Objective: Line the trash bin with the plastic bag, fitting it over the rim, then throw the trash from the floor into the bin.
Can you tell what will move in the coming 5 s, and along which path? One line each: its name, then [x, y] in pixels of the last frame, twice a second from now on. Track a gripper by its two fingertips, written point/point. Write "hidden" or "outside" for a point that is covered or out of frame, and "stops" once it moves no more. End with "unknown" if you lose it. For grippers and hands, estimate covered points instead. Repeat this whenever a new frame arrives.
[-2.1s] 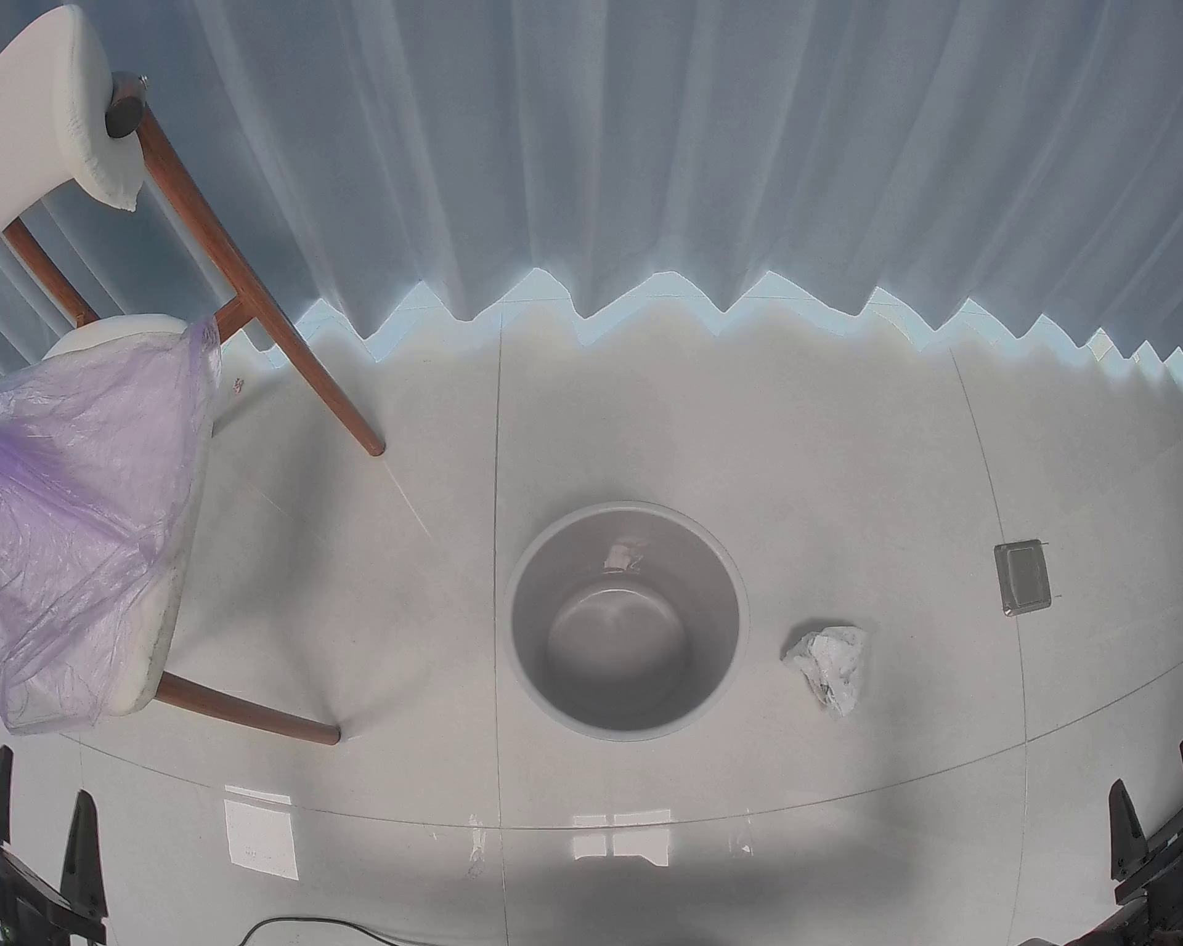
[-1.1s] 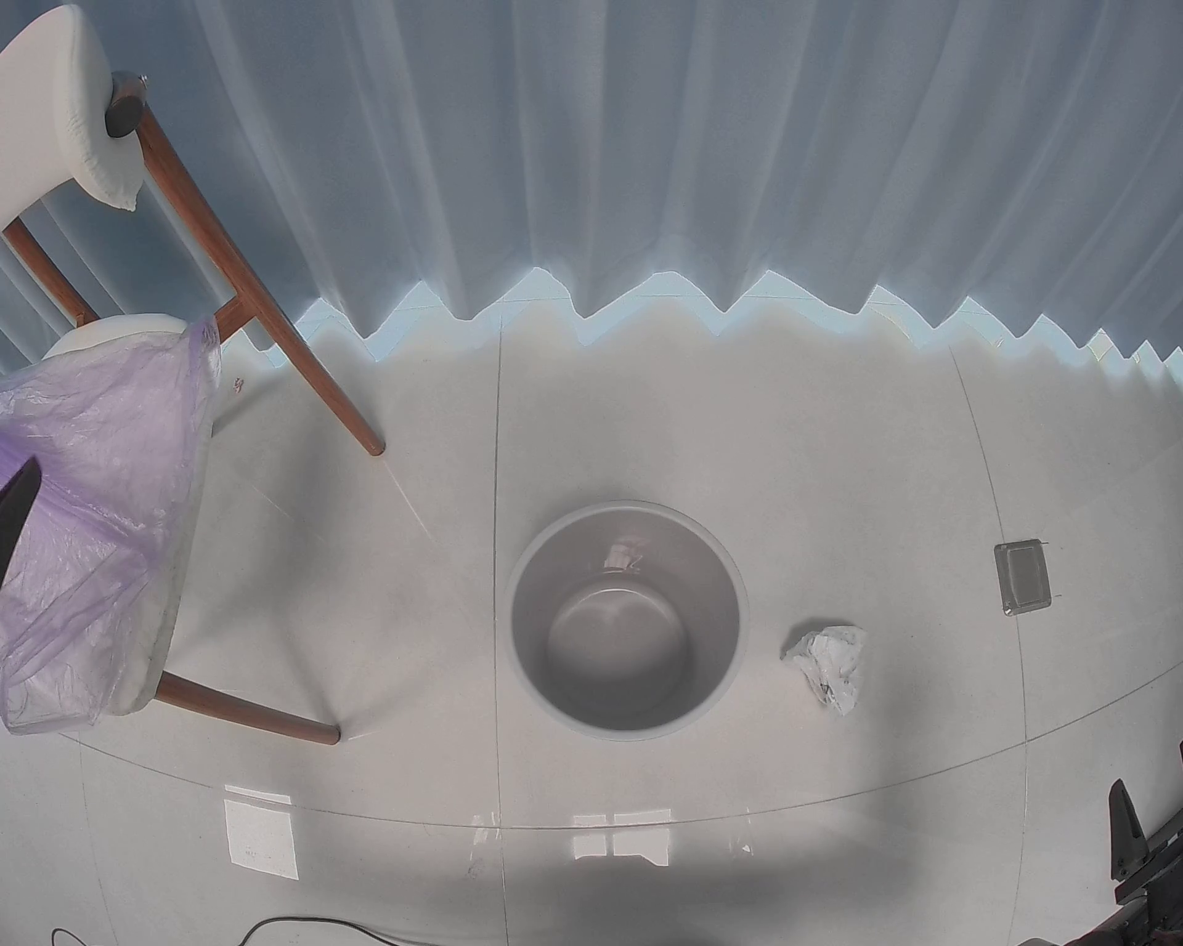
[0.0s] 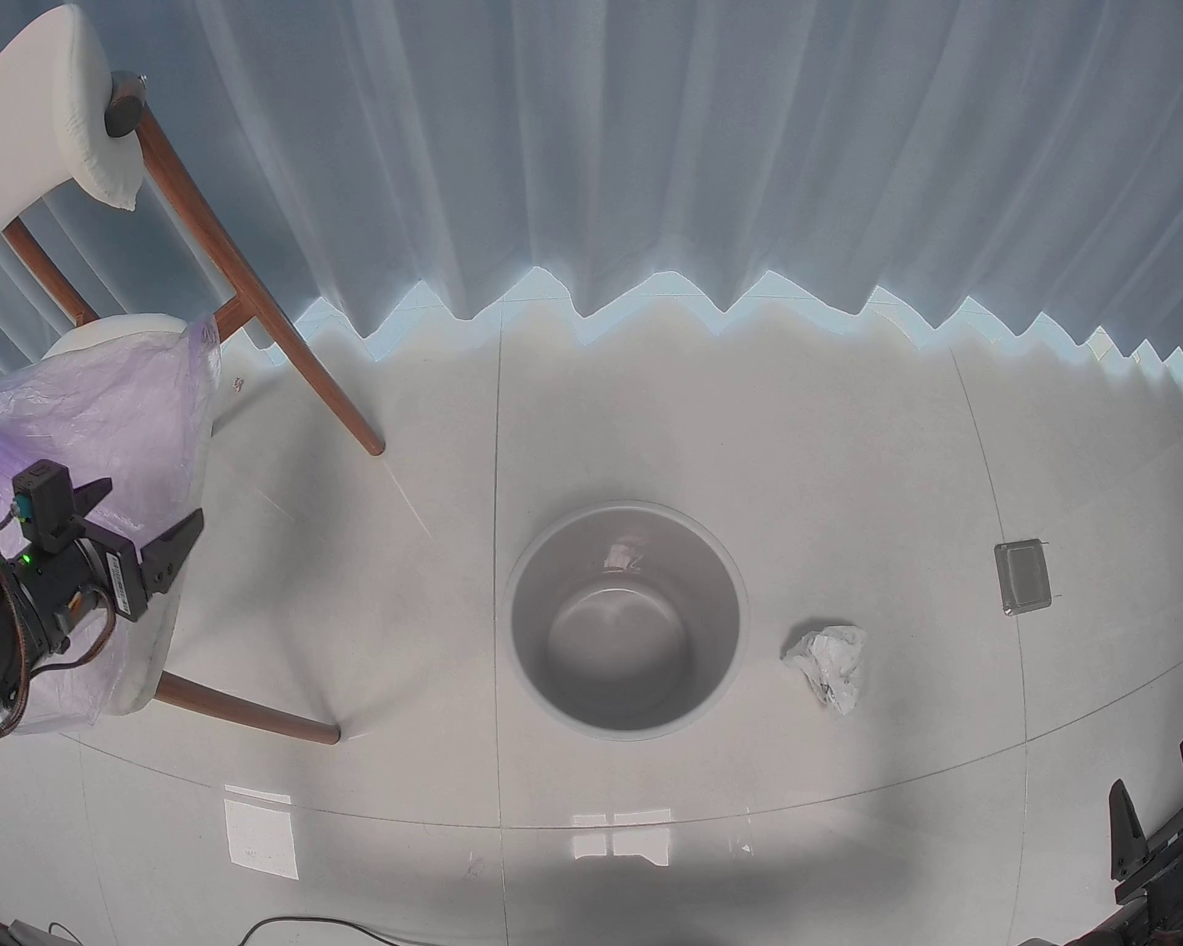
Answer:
purple plastic bag: [83, 512] [83, 512] [83, 512] [83, 512] [84, 510] [94, 505] [125, 499] [177, 490] [240, 472] [302, 459] [369, 464]
robot's left gripper: [113, 485]/[199, 517] [127, 472]/[217, 506] [105, 474]/[191, 504] [110, 481]/[195, 511] [145, 493]/[156, 497] [164, 472]/[169, 473] [214, 458]/[217, 458] [260, 445]/[261, 443] [297, 334]/[295, 329] [338, 219]/[329, 212] [386, 289]/[376, 282]

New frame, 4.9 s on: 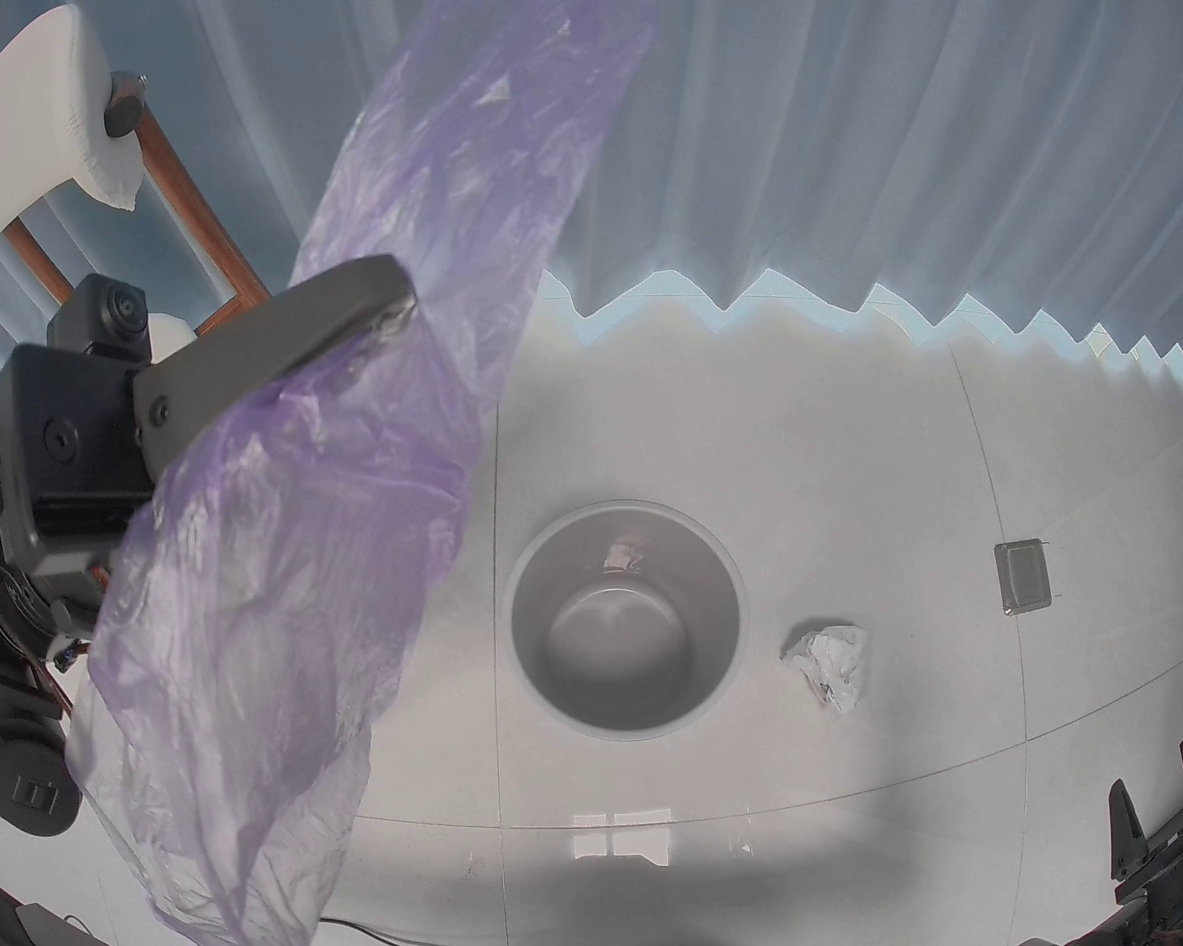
purple plastic bag: [351, 453] [440, 510] [528, 568] [558, 630] [541, 670] [518, 680] [503, 706] [536, 748] [529, 745] [519, 770] [508, 794]
robot's left gripper: [385, 278]/[374, 271] [469, 391]/[466, 388] [511, 465]/[511, 464] [528, 513]/[529, 514] [538, 526]/[540, 526] [542, 526]/[544, 527] [524, 588]/[526, 590] [585, 707]/[587, 710] [592, 650]/[595, 651] [576, 692]/[579, 694] [549, 803]/[552, 806]

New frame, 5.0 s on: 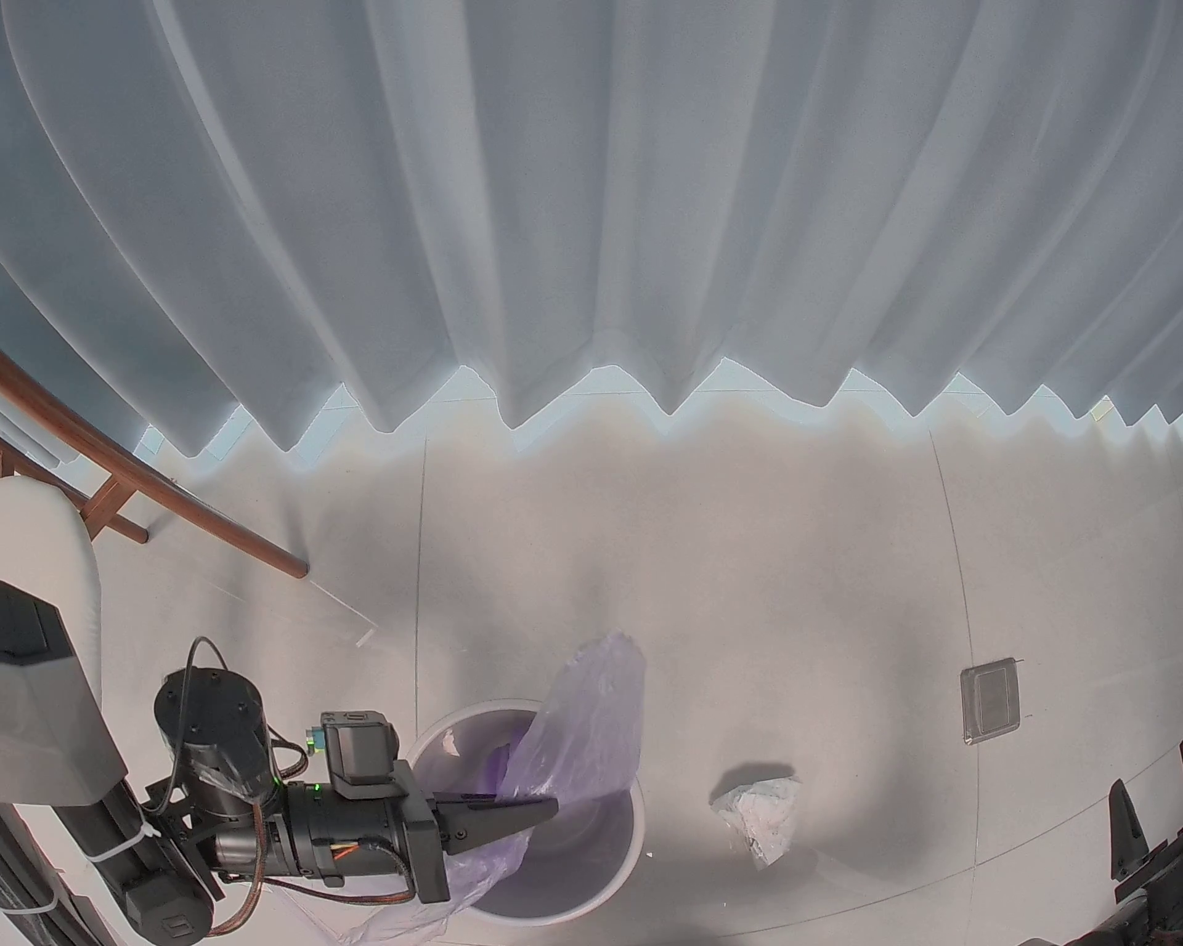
purple plastic bag: [508, 794] [499, 776] [508, 702] [521, 693] [519, 691] [516, 689] [514, 687] [510, 722] stops
robot's left gripper: [549, 803]/[552, 806] [577, 697]/[581, 699] [574, 634]/[578, 635] [525, 687]/[530, 689] [501, 655]/[507, 657] [528, 634]/[534, 636] [546, 670]/[551, 674] [553, 766]/[556, 773] [542, 762]/[545, 768] [545, 769]/[549, 775] [548, 776]/[551, 782]
robot's right gripper: [1119, 786]/[1182, 749] [1119, 786]/[1182, 749] [1119, 786]/[1182, 749] [1117, 788]/[1180, 749] [1113, 792]/[1177, 749] outside [1068, 623]/[1086, 635] [822, 757]/[908, 723] [656, 762]/[772, 723] [577, 678]/[701, 660] [615, 709]/[735, 689]

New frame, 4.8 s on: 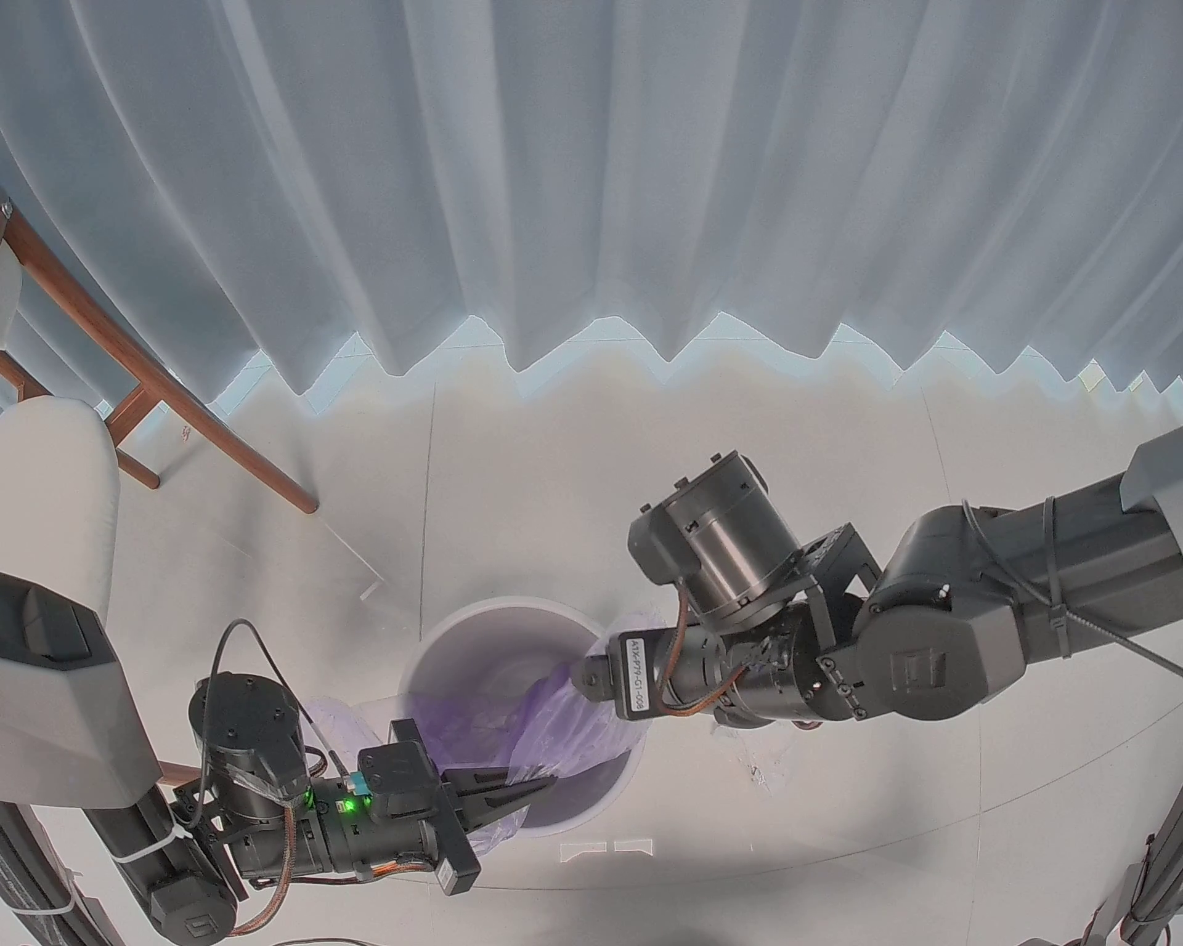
purple plastic bag: [506, 728] [509, 736] [511, 742] [512, 737] [508, 731] [511, 711] [525, 682] [543, 687] [555, 726] [550, 737] [547, 749]
robot's left gripper: [548, 775]/[551, 781] [545, 772]/[549, 778] [522, 736]/[526, 742] [515, 726]/[519, 732] [506, 702]/[511, 708] [502, 694]/[507, 700] [510, 667]/[525, 685] [535, 629]/[634, 697] [437, 538]/[541, 572] [369, 511]/[443, 557] [334, 572]/[354, 653]
robot's right gripper: [586, 680]/[707, 665] [647, 748]/[764, 721] [659, 735]/[775, 710] [648, 715]/[771, 692] [637, 758]/[755, 729] [632, 695]/[715, 682] [686, 623]/[692, 623] [724, 611]/[729, 611] [749, 609]/[753, 609] [758, 616]/[762, 616] [740, 641]/[744, 641]

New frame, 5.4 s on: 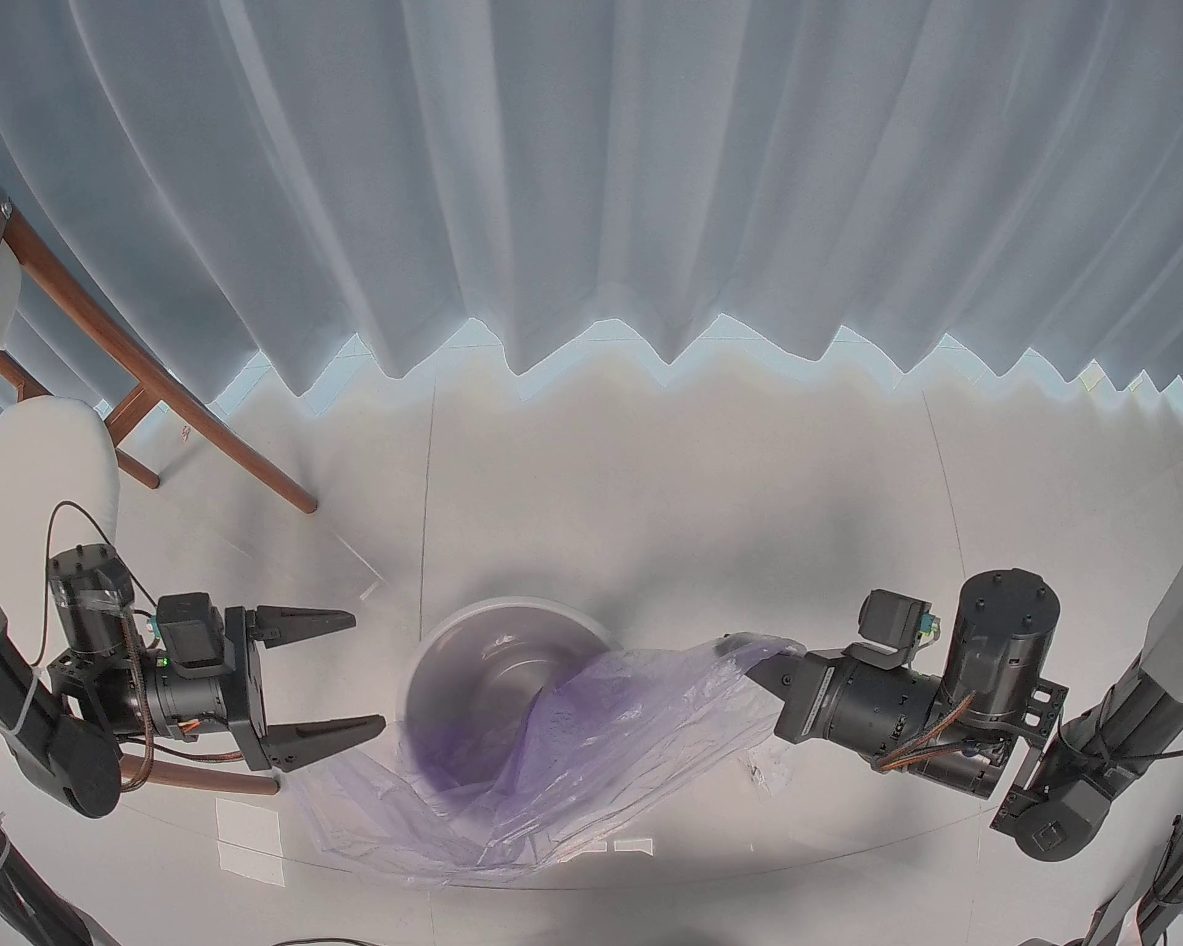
purple plastic bag: [547, 761] [545, 756] [542, 761] [542, 761] [539, 772] [528, 774] [527, 750] [535, 688] [532, 628] [531, 656] [529, 673]
robot's left gripper: [353, 622]/[379, 722] [341, 648]/[357, 741] [350, 657]/[369, 749] [366, 694]/[378, 760] [403, 711]/[405, 714] [465, 666]/[469, 669] [475, 645]/[478, 647] [408, 596]/[412, 597] [373, 600]/[376, 600] [356, 636]/[359, 636] [354, 654]/[357, 655]
robot's right gripper: [724, 652]/[728, 651] [721, 665]/[725, 665] [720, 669]/[724, 669] [716, 675]/[720, 675] [708, 670]/[712, 670] [642, 674]/[646, 674] [633, 646]/[637, 646] [671, 571]/[675, 572] [701, 582]/[705, 583] [705, 626]/[709, 627] [706, 661]/[710, 662]

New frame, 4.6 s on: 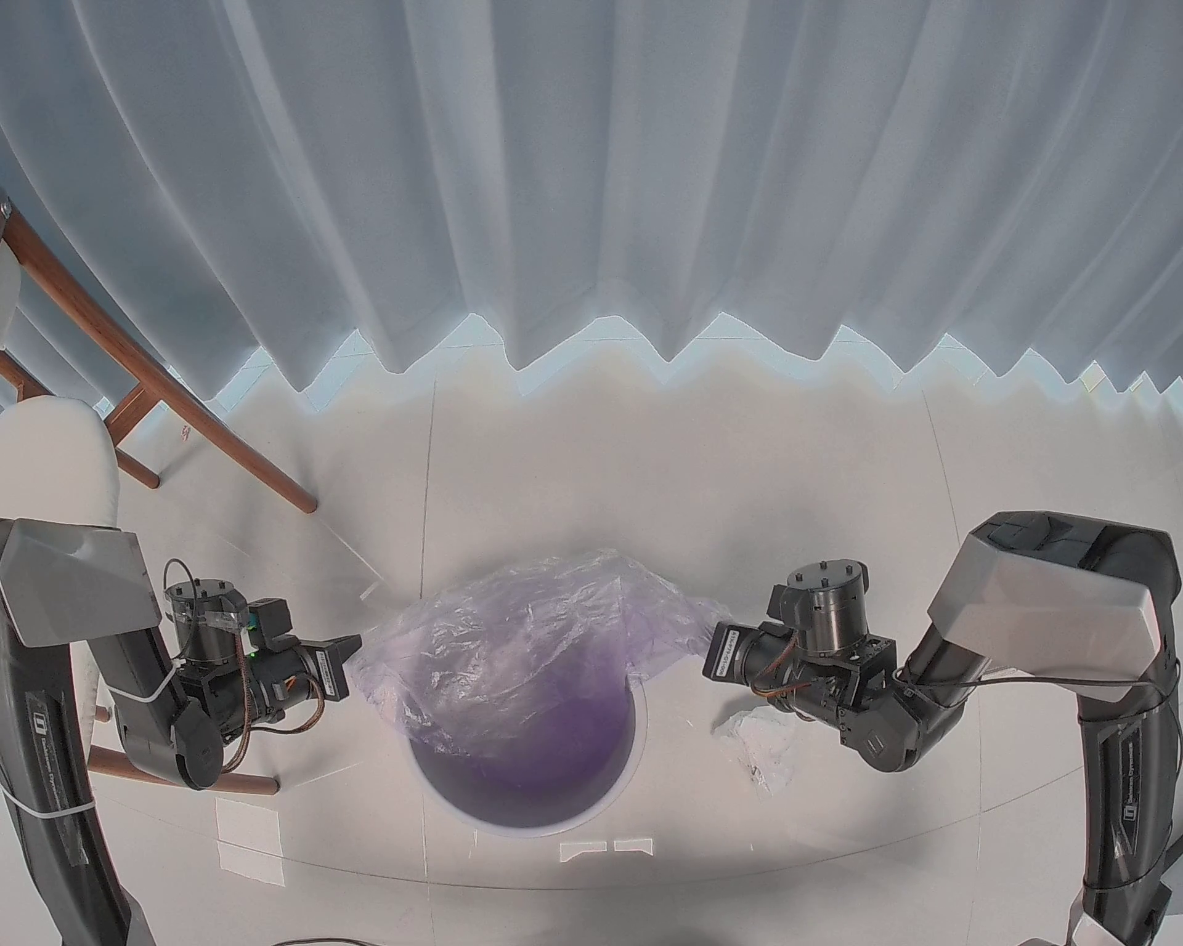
purple plastic bag: [530, 661] [529, 675] [533, 674] [533, 673] [532, 673] [532, 673] [532, 673] [532, 673] [550, 685] [577, 707] [579, 712]
robot's left gripper: [355, 641]/[358, 641] [351, 650]/[354, 650] [340, 638]/[378, 643] [318, 641]/[363, 654] [285, 582]/[320, 587] [321, 529]/[346, 546] [364, 511]/[397, 531] [391, 547]/[426, 572] [407, 565]/[445, 593] [449, 641]/[480, 717] [476, 705]/[501, 786]
robot's right gripper: [707, 638]/[712, 638] [706, 664]/[710, 664] [693, 657]/[723, 661] [691, 639]/[753, 652] [702, 578]/[760, 594] [686, 610]/[758, 568] [651, 673]/[715, 613] [608, 681]/[672, 618] [624, 736]/[627, 732] [625, 835]/[629, 830] [621, 848]/[624, 843]

